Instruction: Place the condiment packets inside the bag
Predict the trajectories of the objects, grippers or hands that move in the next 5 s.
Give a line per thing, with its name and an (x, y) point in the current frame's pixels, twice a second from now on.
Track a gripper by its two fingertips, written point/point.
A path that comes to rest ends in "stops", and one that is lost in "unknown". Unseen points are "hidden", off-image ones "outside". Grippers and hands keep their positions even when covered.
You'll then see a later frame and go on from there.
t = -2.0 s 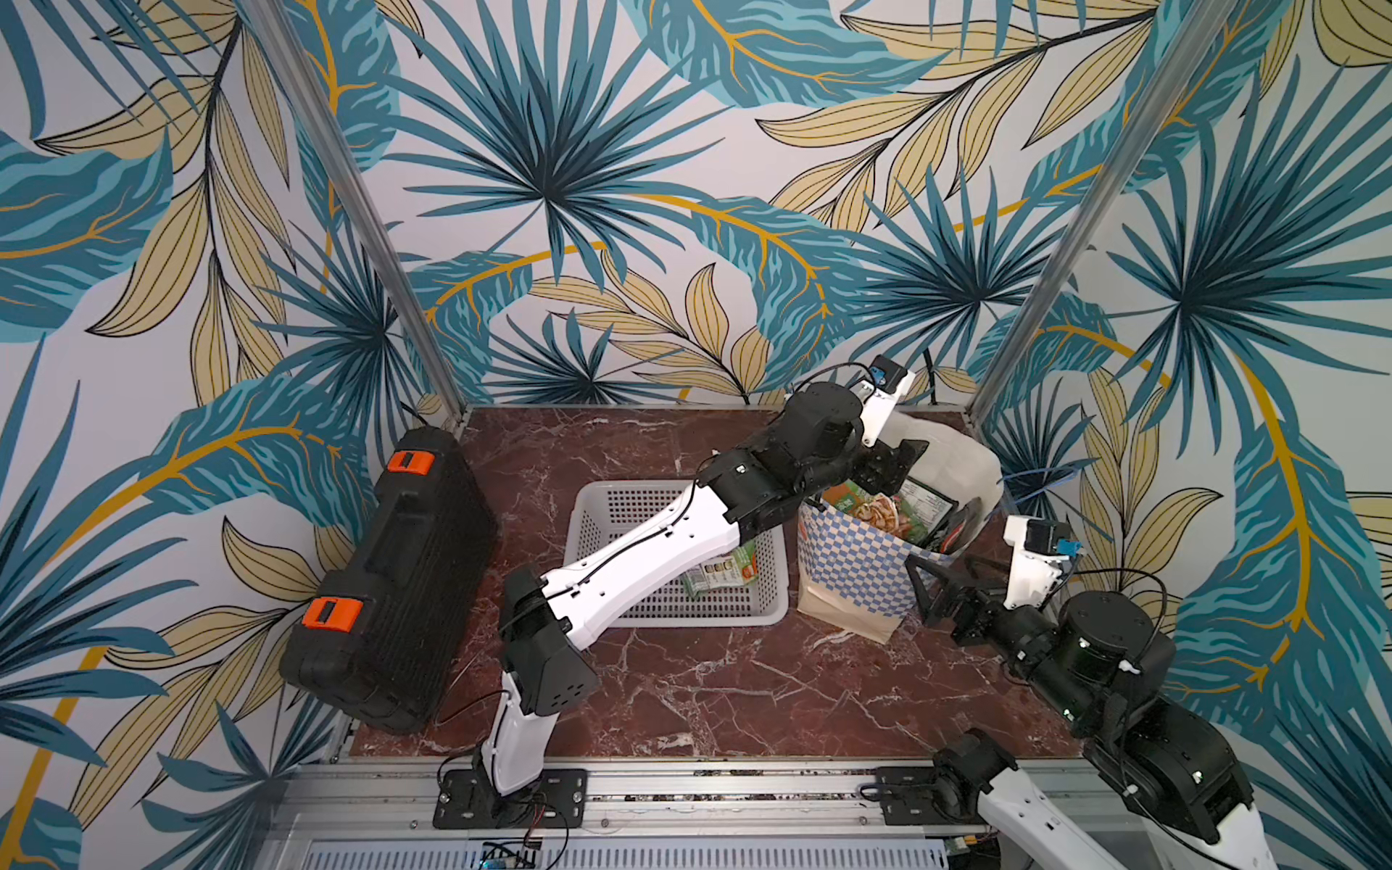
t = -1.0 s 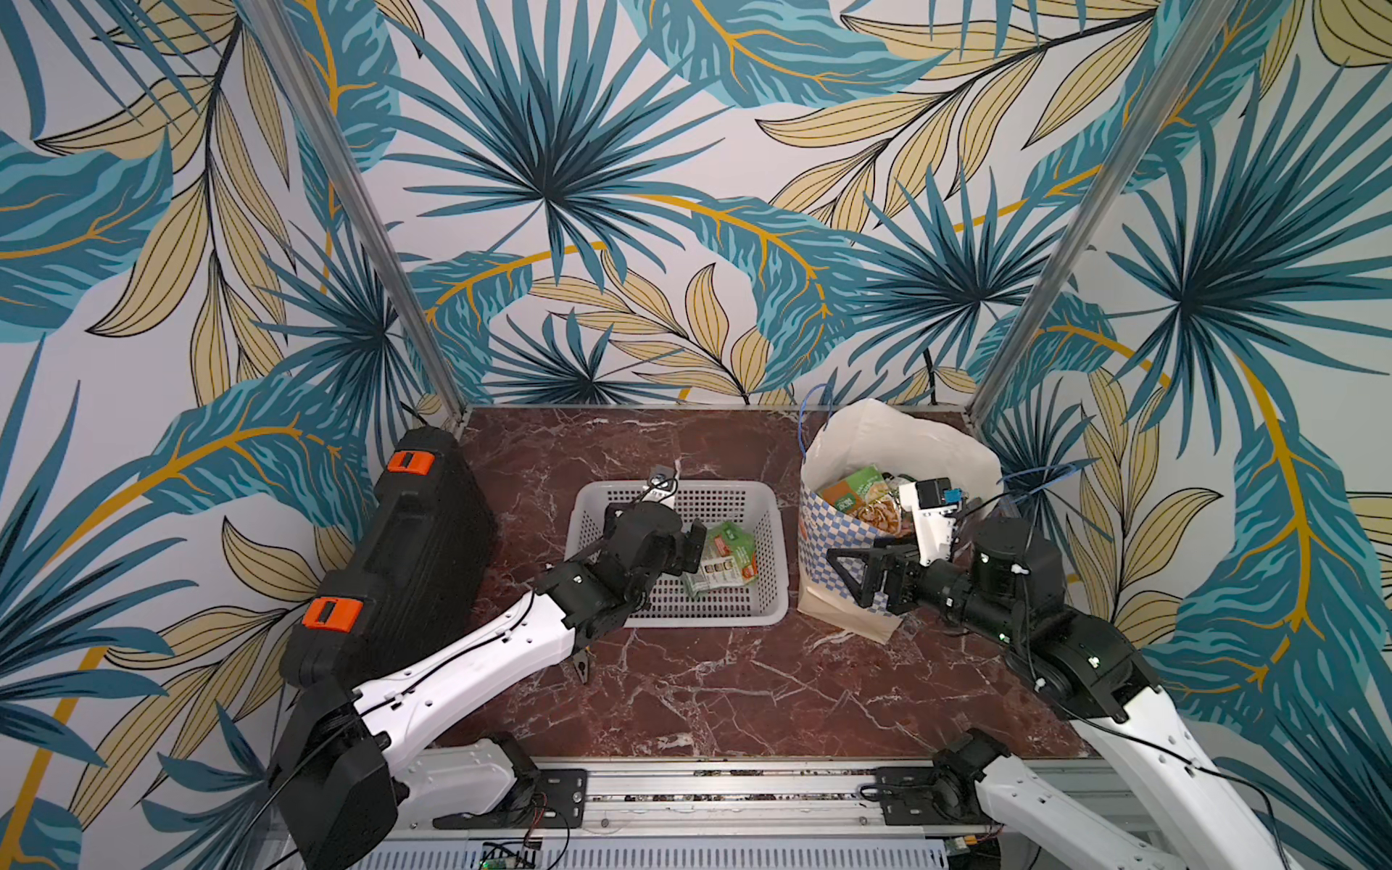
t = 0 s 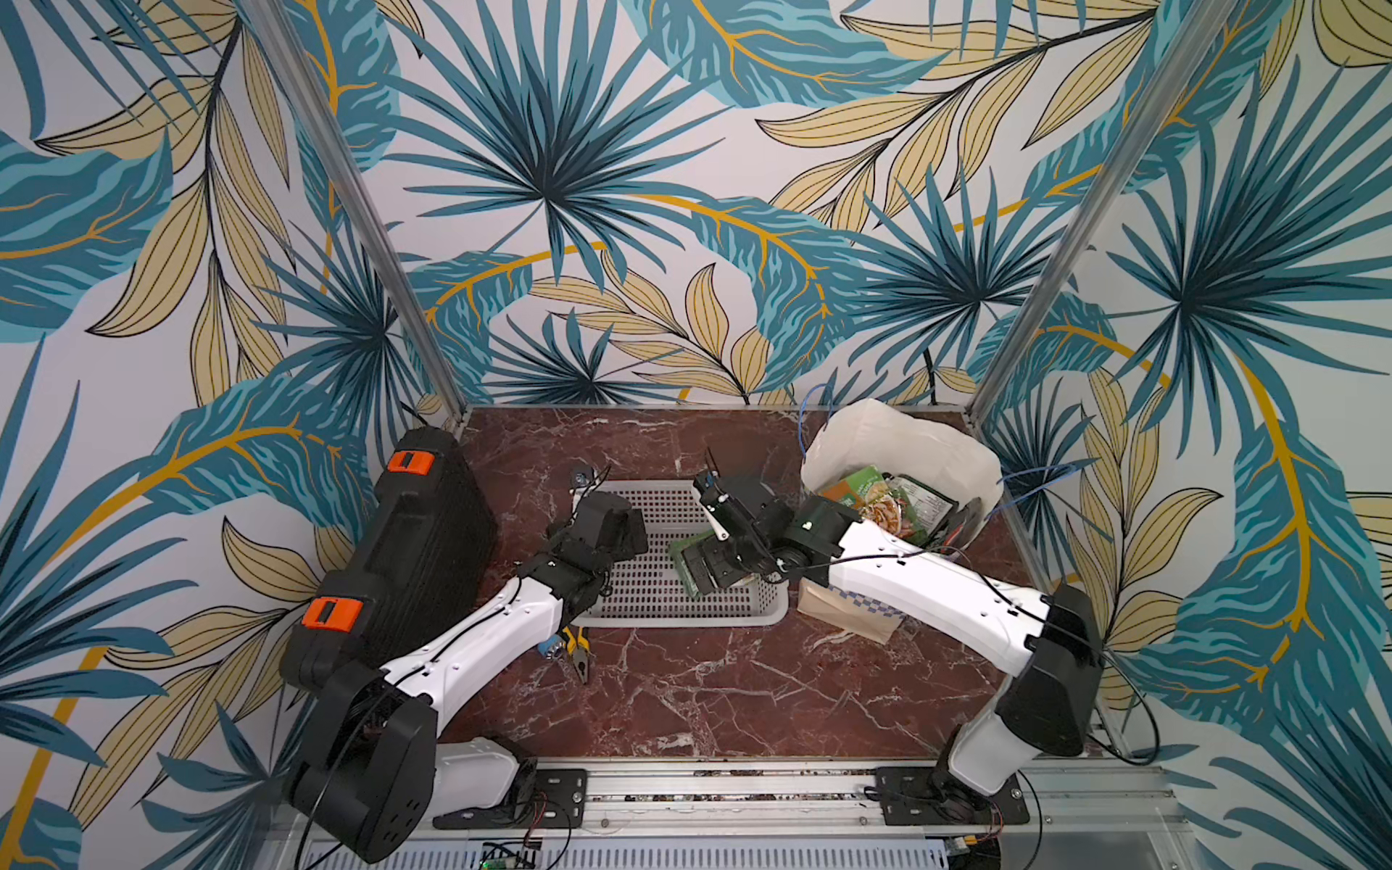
right gripper: (683, 557)/(709, 544) (677, 557)/(700, 576) (678, 552)/(696, 578) (679, 549)/(696, 575) (670, 552)/(691, 579) (671, 575)/(693, 603) (670, 584)/(692, 611) (673, 582)/(693, 606) (677, 561)/(694, 587) (657, 570)/(672, 594) (663, 560)/(676, 579)

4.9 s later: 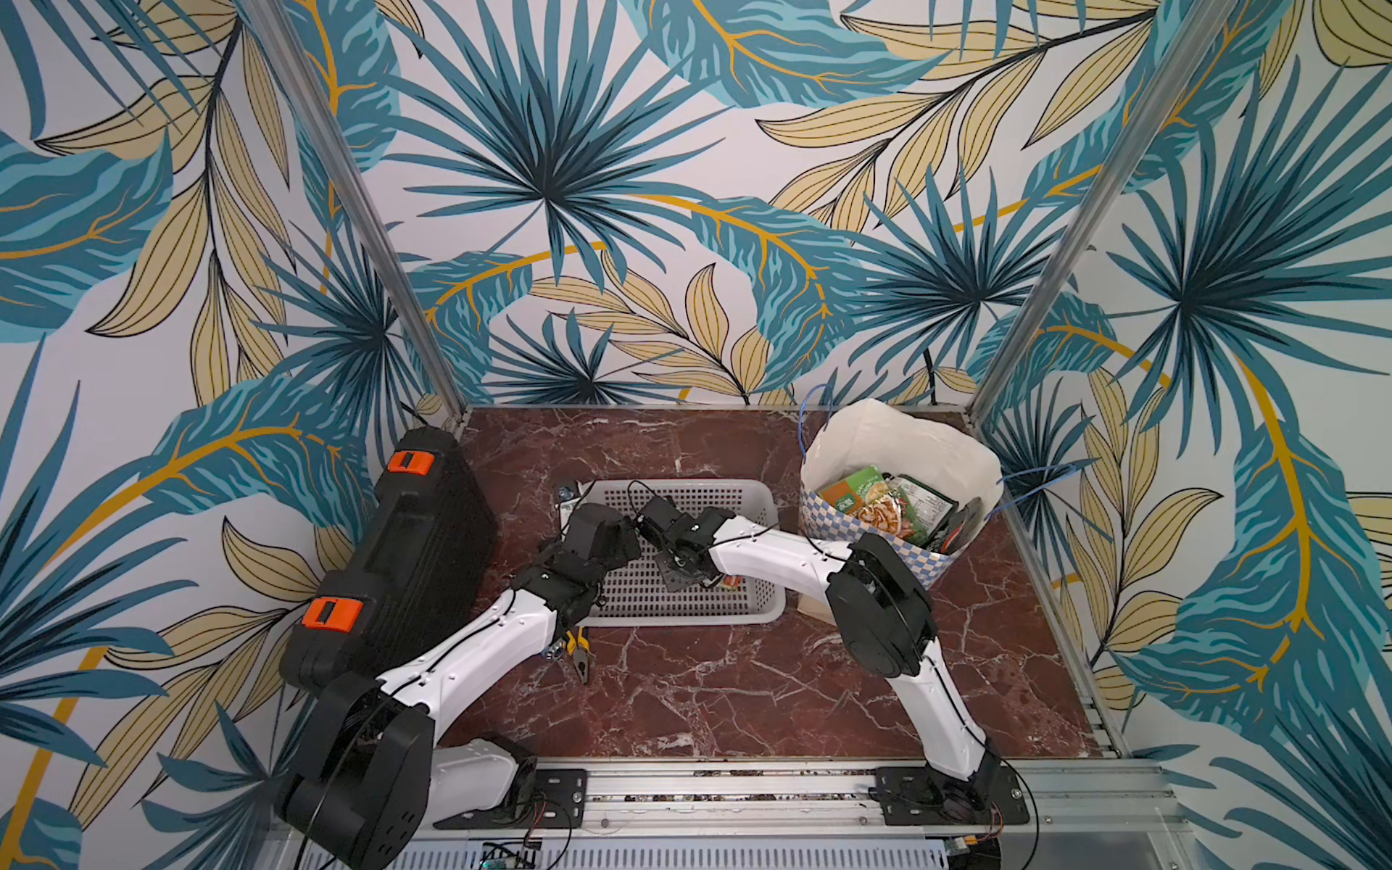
green condiment packet: (707, 559) (700, 525) (696, 463) (781, 432) (869, 428) (890, 438) (866, 496) stops
left gripper: (637, 533)/(618, 531) (635, 531)/(616, 529) (635, 531)/(616, 529) (635, 529)/(616, 526) (635, 529)/(616, 526) (632, 522)/(612, 522) (625, 511)/(598, 516) (616, 508)/(586, 517) (598, 522)/(563, 539) (574, 537)/(539, 552) (559, 555)/(524, 565)
right gripper: (661, 565)/(674, 585) (673, 533)/(683, 549) (687, 492)/(696, 500) (762, 467)/(770, 471) (850, 461)/(859, 465) (873, 464)/(884, 468) (855, 469)/(885, 469) (869, 473)/(906, 478) (924, 502)/(972, 505) (994, 559)/(1031, 579) (959, 589)/(994, 583)

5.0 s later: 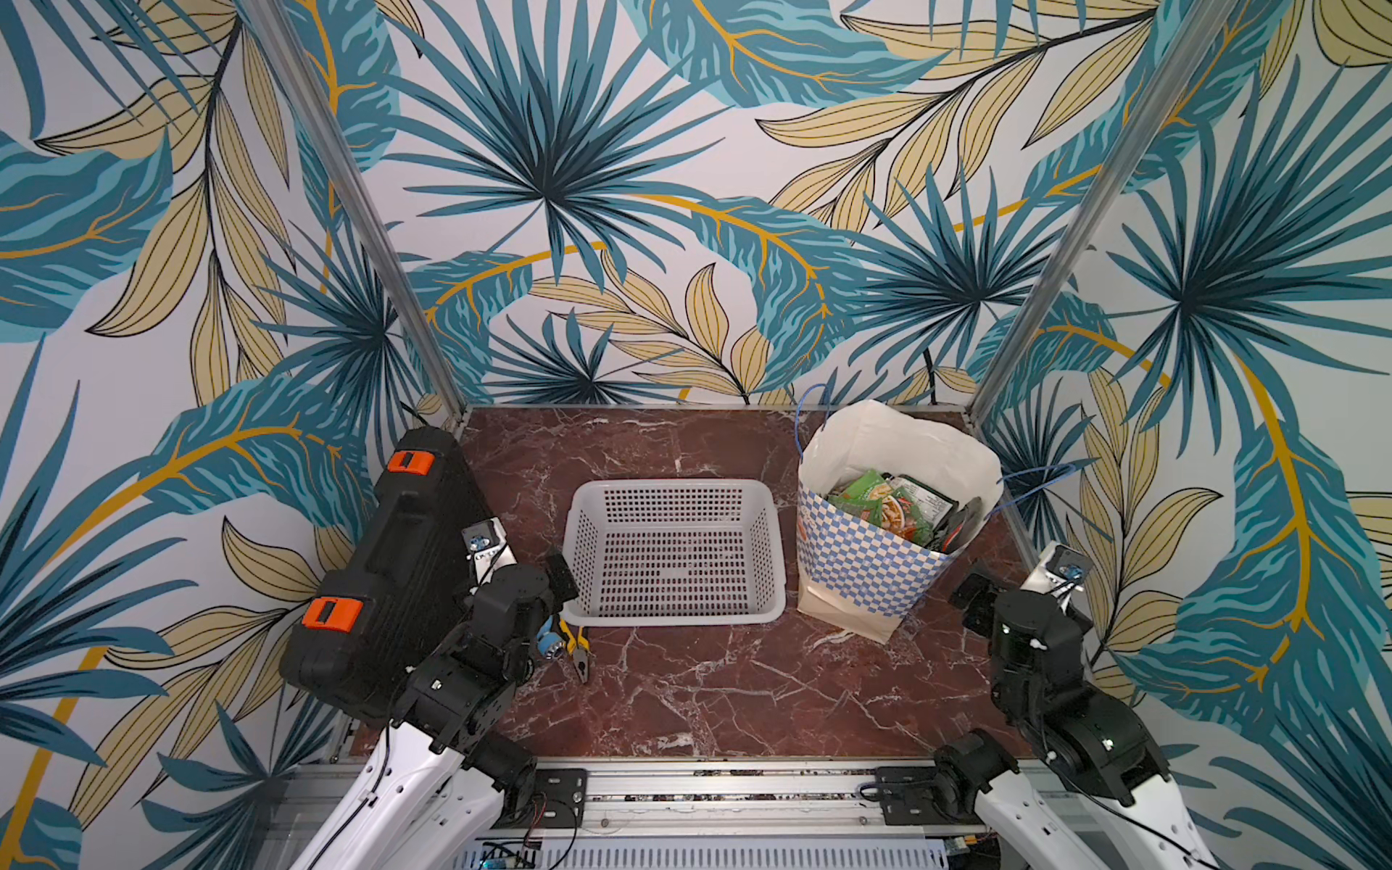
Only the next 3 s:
green condiment packet: (866, 498) (866, 498) (866, 498) (862, 496) (844, 488) (835, 482) (833, 481)
blue checkered paper bag: (887, 518) (887, 518) (887, 518) (881, 516) (859, 506) (848, 501) (846, 500)
left gripper: (559, 555)/(524, 565) (551, 546)/(516, 552) (548, 536)/(511, 539) (559, 528)/(519, 529) (570, 516)/(524, 518) (579, 505)/(528, 507) (583, 500)/(529, 502)
right gripper: (959, 589)/(994, 583) (971, 577)/(1006, 570) (971, 569)/(1005, 561) (945, 557)/(985, 551) (918, 548)/(962, 541) (904, 544)/(953, 536) (903, 544)/(953, 535)

